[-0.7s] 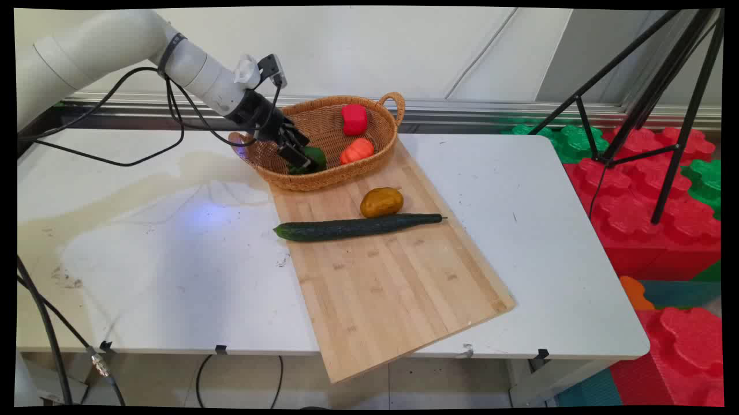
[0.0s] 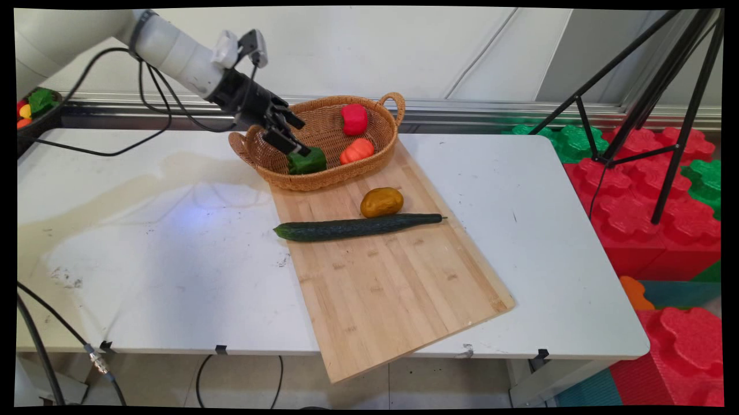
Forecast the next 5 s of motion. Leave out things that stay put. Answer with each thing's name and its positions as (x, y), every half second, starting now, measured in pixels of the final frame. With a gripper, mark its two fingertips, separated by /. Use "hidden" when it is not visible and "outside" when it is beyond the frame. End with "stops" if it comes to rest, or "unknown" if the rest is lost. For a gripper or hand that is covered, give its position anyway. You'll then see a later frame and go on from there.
long dark green cucumber: (357, 227) (357, 227) (357, 227) (357, 227) (357, 227) (357, 227) (357, 227) (358, 229) (357, 224) (350, 212) (336, 186)
black robot gripper: (307, 152)/(304, 124) (294, 163)/(295, 131) (282, 173)/(286, 137) (295, 199)/(299, 163) (309, 226)/(312, 189) (320, 246)/(323, 209) (327, 248)/(330, 217) (331, 243)/(333, 223) (329, 236)/(331, 220) (320, 225)/(323, 208) (303, 202)/(305, 185)

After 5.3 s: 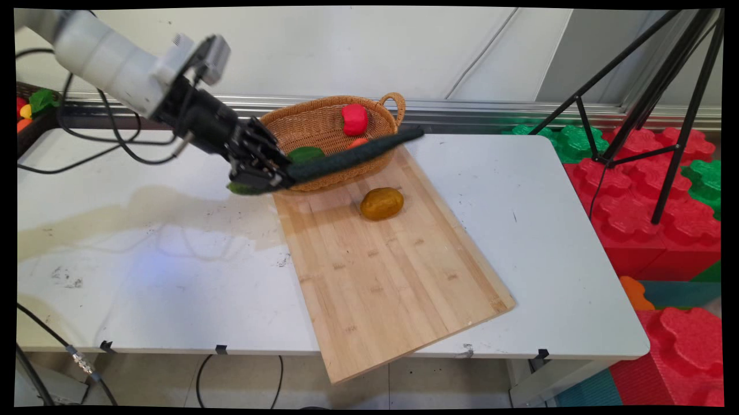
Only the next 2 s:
long dark green cucumber: (324, 165) (309, 121) (305, 91) (318, 103) (326, 128)
black robot gripper: (289, 183)/(291, 166) (275, 141)/(276, 124) (274, 112)/(275, 96) (288, 119)/(289, 103) (301, 129)/(299, 108)

